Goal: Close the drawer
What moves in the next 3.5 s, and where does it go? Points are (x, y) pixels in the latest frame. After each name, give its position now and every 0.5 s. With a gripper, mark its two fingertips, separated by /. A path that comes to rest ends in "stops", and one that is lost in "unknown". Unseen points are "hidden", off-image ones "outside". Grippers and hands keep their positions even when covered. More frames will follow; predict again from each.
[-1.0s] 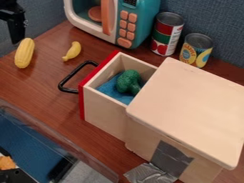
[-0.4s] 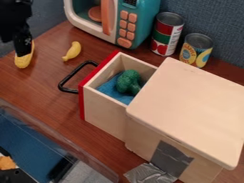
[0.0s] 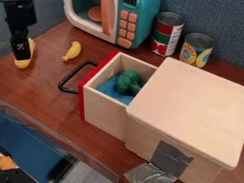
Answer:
wooden drawer with red front: (116, 96) (116, 96) (120, 97) (128, 101) (136, 105) (155, 114) (160, 117) (166, 119)
black robot gripper: (18, 42)/(23, 59) (42, 52)/(30, 68) (58, 63)/(43, 81) (73, 71)/(58, 88) (87, 78)/(72, 96) (100, 87)/(86, 105) (85, 80)/(72, 98) (71, 73)/(59, 92)

